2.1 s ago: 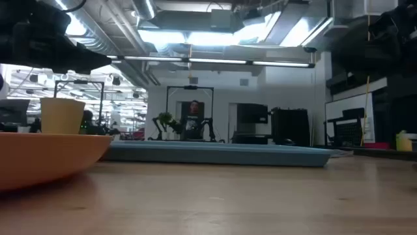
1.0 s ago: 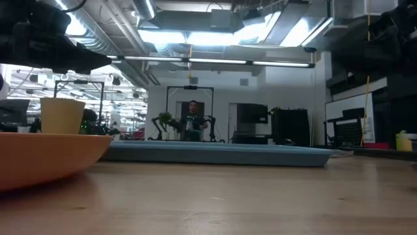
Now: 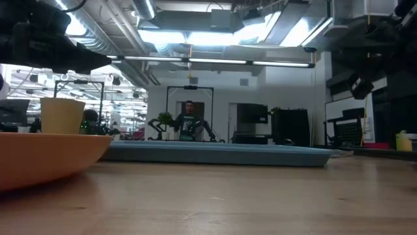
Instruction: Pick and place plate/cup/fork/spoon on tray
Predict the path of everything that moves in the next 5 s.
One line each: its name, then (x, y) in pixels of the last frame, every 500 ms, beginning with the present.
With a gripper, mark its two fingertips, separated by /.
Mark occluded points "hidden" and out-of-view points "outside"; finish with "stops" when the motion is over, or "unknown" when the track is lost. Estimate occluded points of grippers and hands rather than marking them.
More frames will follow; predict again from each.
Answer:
robot's left gripper: (110, 61)/(106, 60) (112, 62)/(109, 62) (110, 19)/(109, 14) outside (123, 28)/(124, 25) (112, 56)/(112, 55) (84, 71)/(87, 70) (71, 90)/(74, 90) (76, 91)/(78, 90) stops

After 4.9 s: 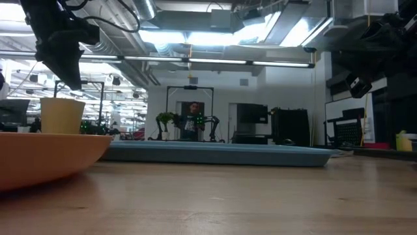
yellow cup: (62, 125) (62, 125) (59, 125) (87, 106) (134, 104) (134, 127) (139, 127) stops
robot's left gripper: (76, 89)/(78, 89) (73, 92)/(75, 92) (65, 112)/(67, 113) (98, 91)/(98, 91) (142, 95)/(142, 95) (142, 119)/(142, 119) (148, 118)/(150, 117) (151, 91)/(153, 91) (68, 76)/(67, 74) (28, 118)/(24, 116) (9, 132)/(3, 131)
robot's right gripper: (342, 50)/(335, 60) (342, 50)/(335, 60) (342, 50)/(335, 60) (342, 50)/(335, 60) (342, 50)/(335, 60) (342, 50)/(335, 60) (342, 50)/(335, 60) (341, 53)/(334, 63) (340, 59)/(333, 69) stops

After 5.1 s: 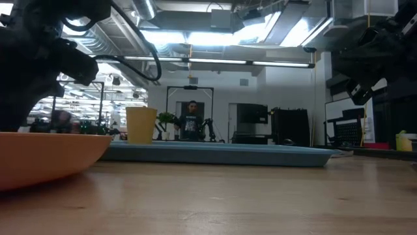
orange plate: (40, 159) (40, 159) (40, 159) (40, 159) (40, 159) (40, 159) (40, 159) (38, 159) (85, 151) (225, 70) (217, 117)
robot's left gripper: (8, 132)/(3, 131) (20, 132)/(15, 130) (38, 133)/(33, 130) (60, 133)/(56, 132) (29, 133)/(24, 131) (22, 139)/(15, 137) (32, 143)/(26, 142) (26, 143)/(23, 142) (90, 117)/(90, 117) (185, 69)/(185, 69) (182, 101)/(182, 100)

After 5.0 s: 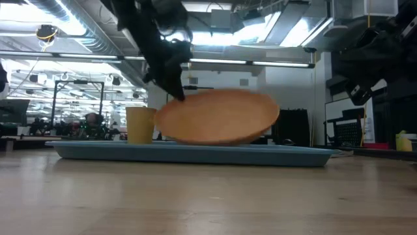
orange plate: (217, 117) (209, 127) (203, 140) (208, 141) stops
robot's left gripper: (182, 101)/(182, 100) (180, 113)/(180, 113) (177, 114)/(178, 114) (193, 74)/(193, 70) (71, 68)/(66, 61) (41, 72)/(36, 66) outside (61, 15)/(54, 10) (91, 7)/(87, 2) (103, 46)/(100, 43) (106, 79)/(104, 77)
robot's right gripper: (341, 60)/(334, 70) (339, 72)/(333, 81) (338, 75)/(333, 85) stops

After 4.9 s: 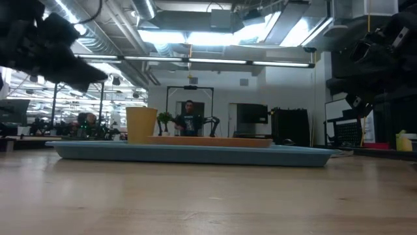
robot's right gripper: (336, 77)/(331, 86) (330, 72)/(326, 81) outside outside outside outside/(380, 5) outside outside outside outside outside

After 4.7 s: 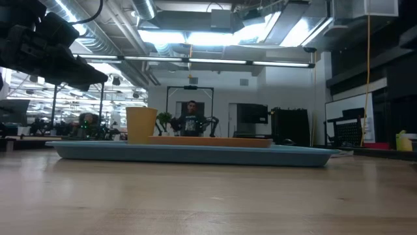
metal spoon: (414, 167) (414, 167) (414, 167) (414, 167) (414, 167) (414, 167) (414, 167) (404, 169) (364, 106) (323, 42) (296, 91)
robot's right gripper: outside outside outside outside outside outside outside outside (386, 66)/(386, 66) (323, 43)/(323, 43) (292, 90)/(292, 90)

